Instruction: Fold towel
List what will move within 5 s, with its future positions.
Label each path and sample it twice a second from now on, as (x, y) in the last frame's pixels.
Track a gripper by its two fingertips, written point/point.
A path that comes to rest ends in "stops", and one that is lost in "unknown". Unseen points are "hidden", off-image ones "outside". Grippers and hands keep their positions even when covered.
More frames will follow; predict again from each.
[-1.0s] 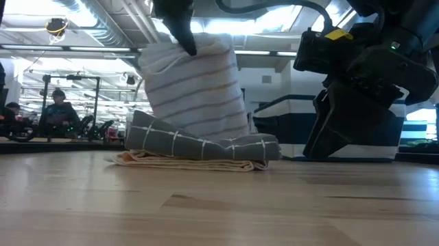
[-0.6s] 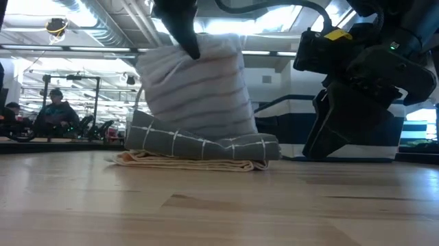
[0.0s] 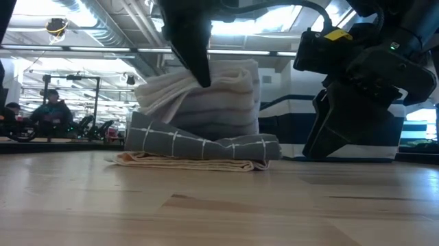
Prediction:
white striped towel: (204, 103) (203, 121) (202, 127) stops
robot's left gripper: (205, 87)/(206, 87) (209, 66)/(208, 59) (205, 136)/(206, 138) (198, 3)/outside (145, 22)/(145, 22) (125, 35)/(125, 34) (115, 38)/(115, 38) (110, 48)/(110, 48) stops
robot's right gripper: (312, 158)/(306, 155) (312, 158)/(306, 156) (307, 155)/(301, 152) (305, 57)/(296, 66) (318, 8)/(316, 11) (346, 23)/(345, 24) (358, 31)/(358, 32) (362, 32)/(361, 33) (361, 44)/(361, 45) (357, 60)/(356, 61) (357, 60)/(356, 61)

